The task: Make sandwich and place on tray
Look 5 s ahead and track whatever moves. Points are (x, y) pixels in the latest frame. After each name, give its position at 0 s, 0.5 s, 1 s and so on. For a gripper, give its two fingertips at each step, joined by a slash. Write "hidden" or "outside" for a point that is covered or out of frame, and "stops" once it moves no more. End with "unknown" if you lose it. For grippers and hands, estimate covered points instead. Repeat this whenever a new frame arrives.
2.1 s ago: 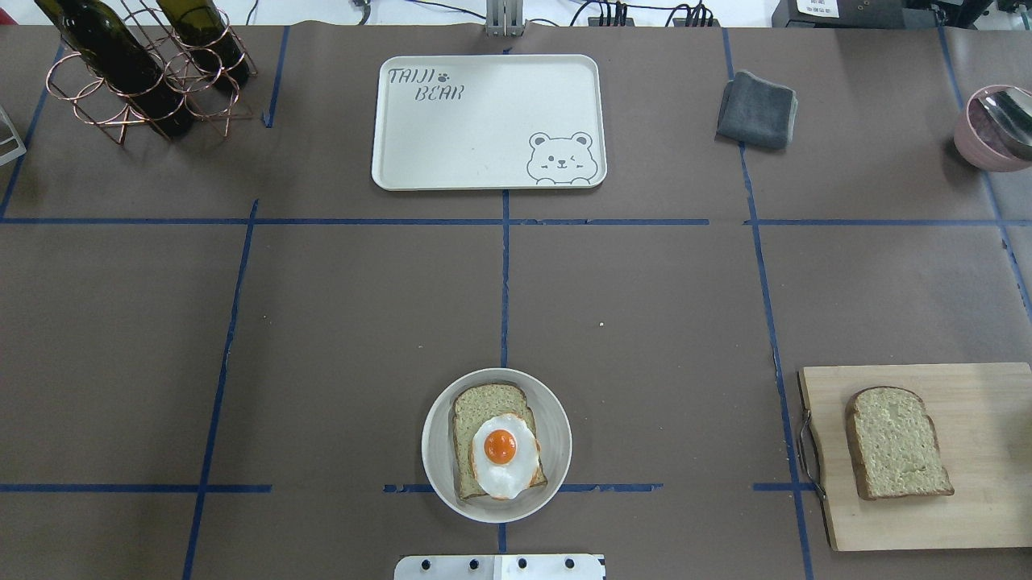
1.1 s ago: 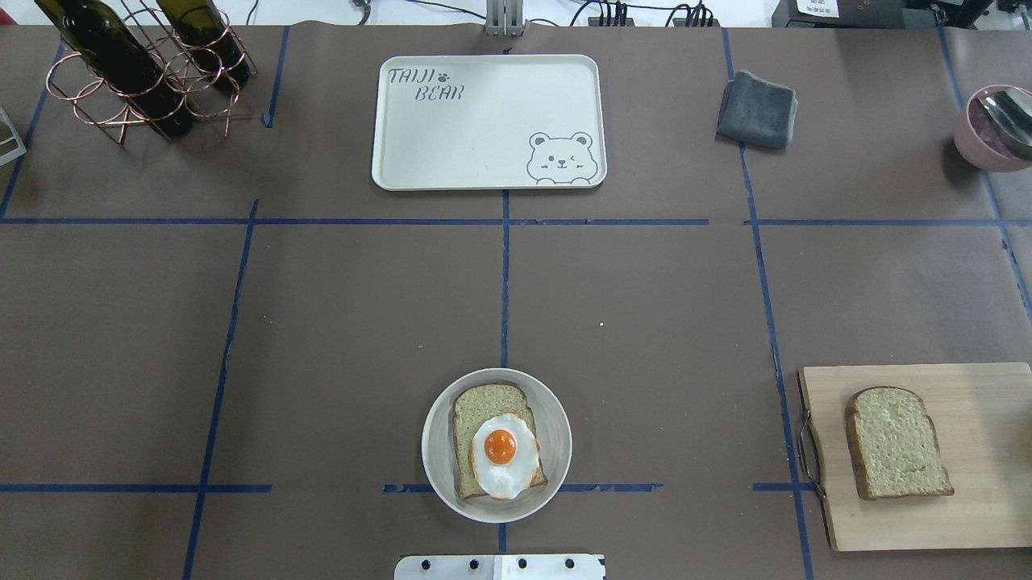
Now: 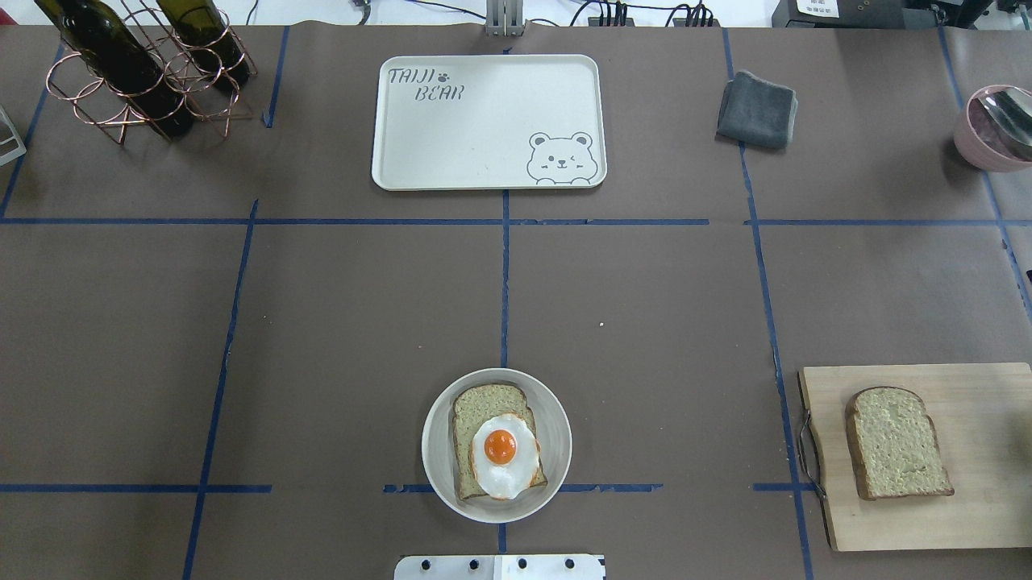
plain bread slice: (898, 443) (898, 443) (898, 443) (898, 443) (898, 443) (898, 443) (895, 444) (893, 445) (891, 447) (889, 450) (871, 447)
robot's right gripper: (1030, 281)/outside (950, 360)/(997, 353) (930, 396)/(972, 392) (909, 416)/(944, 411) (909, 425)/(940, 420) (912, 425)/(930, 422) (914, 425)/(926, 423) (912, 428)/(925, 426) (911, 431)/(921, 429) (914, 430)/(918, 430) (908, 440)/(911, 439)

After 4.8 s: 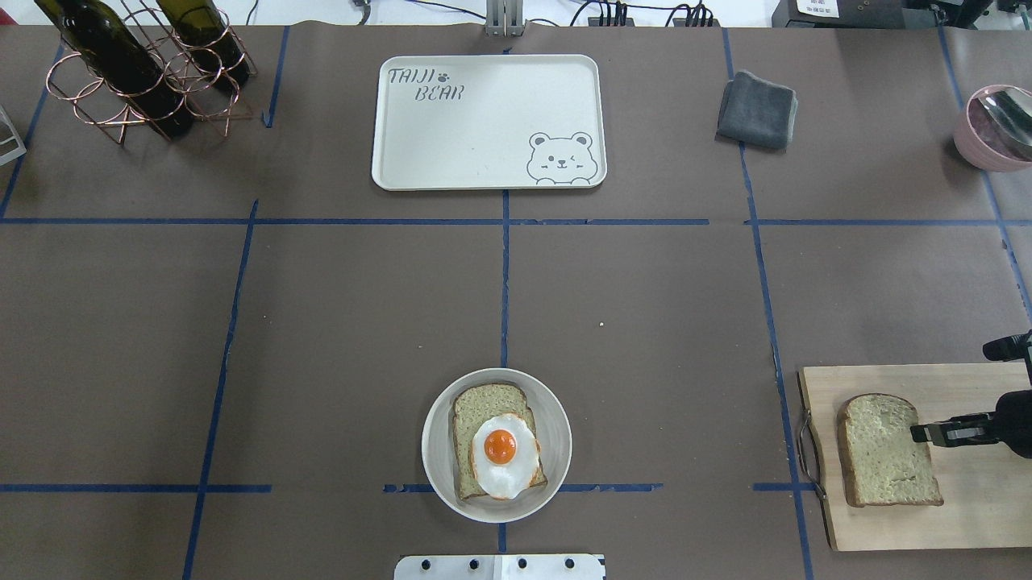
plain bread slice: (888, 451) (847, 440) (771, 414) (627, 400) (534, 420) (513, 437) (496, 449) stops
robot's right gripper: (913, 435)/(916, 434) (889, 432)/(891, 432) (804, 391)/(806, 391) (652, 358)/(654, 358) (542, 411)/(545, 411) (529, 429)/(532, 428) (526, 426)/(529, 425) (517, 420)/(544, 414) (553, 355)/(605, 352) (665, 265)/(719, 260) (888, 221)/(938, 202)

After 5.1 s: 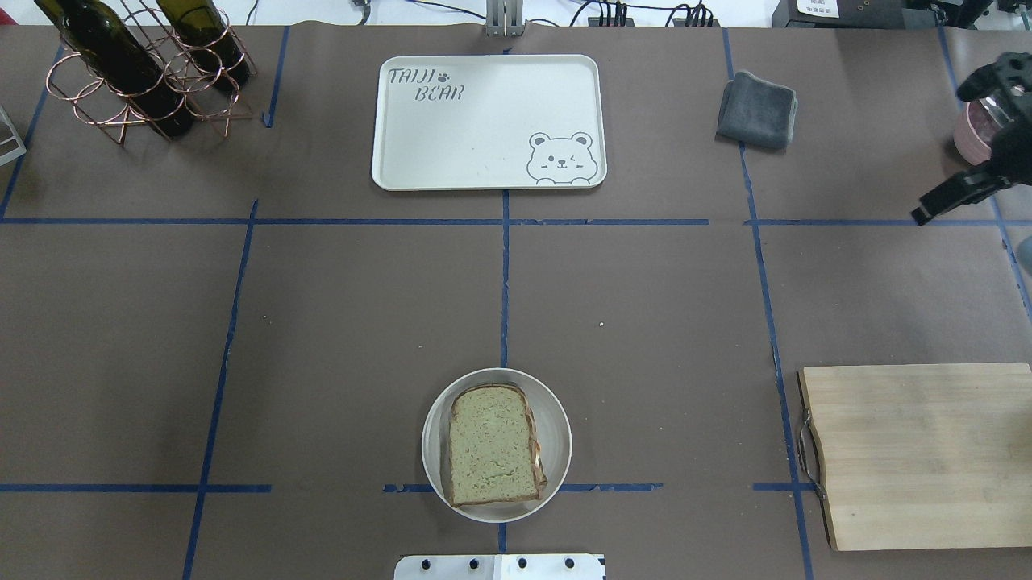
robot's left gripper: outside outside (158, 268)/(206, 277) (348, 379)/(401, 371) (419, 414)/(449, 409) (420, 421)/(445, 416) (424, 440)/(448, 436) (428, 444)/(446, 442) stops
robot's right gripper: (918, 222)/(969, 201) outside outside stops

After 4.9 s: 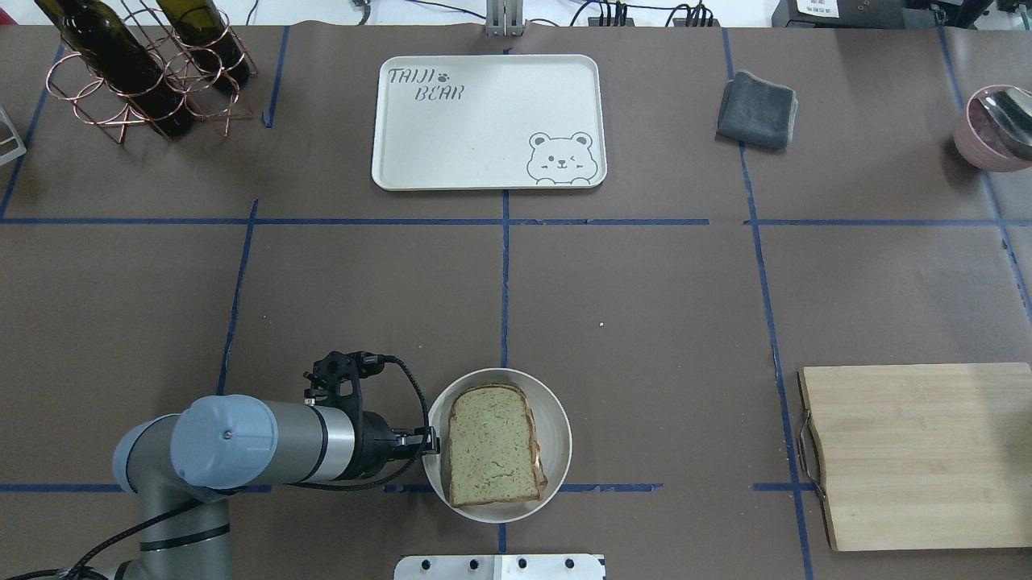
plain bread slice: (493, 448) (488, 443) (486, 438) (473, 384) (466, 303) (462, 210) (478, 139) (493, 117) stops
round white plate: (497, 445) (500, 443) (499, 439) (485, 386) (475, 304) (467, 210) (480, 138) (492, 117) stops
bread slice with egg topping: (497, 441) (500, 438) (499, 434) (485, 382) (475, 301) (467, 209) (480, 139) (492, 118) stops
fried egg: (505, 456) (508, 453) (507, 448) (494, 394) hidden hidden hidden hidden hidden hidden hidden
robot's left gripper: (428, 447)/(441, 445) (433, 447)/(436, 447) (436, 445)/(439, 445) (424, 404)/(426, 404) (395, 309)/(398, 308) (394, 205)/(396, 204) (423, 140)/(425, 140) (442, 117)/(444, 116) (437, 112)/(451, 109) (405, 97)/(457, 93) (321, 110)/(381, 114)

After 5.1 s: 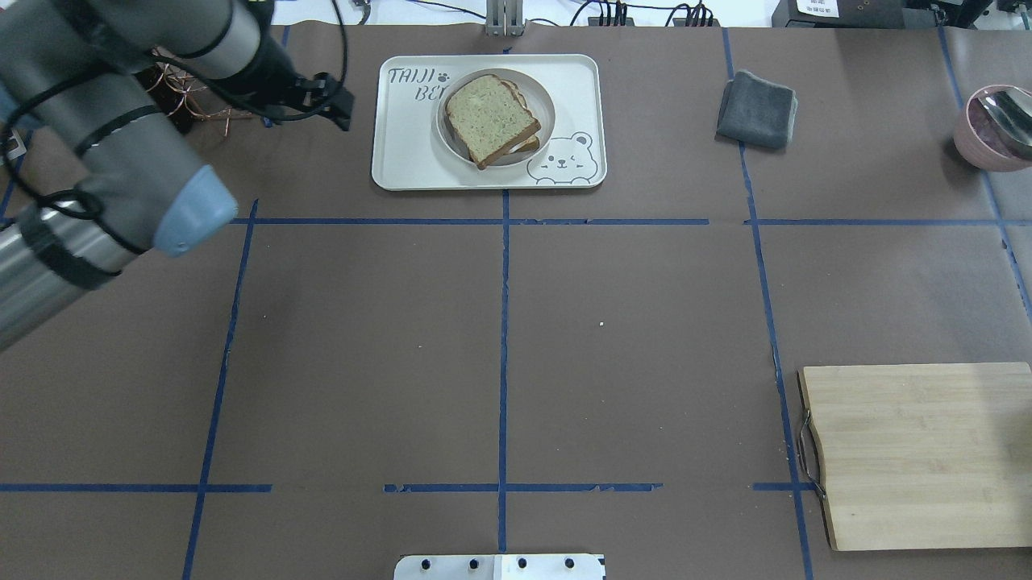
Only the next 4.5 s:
robot's left gripper: (302, 114)/(362, 119) (81, 104)/(146, 131) outside outside outside stops

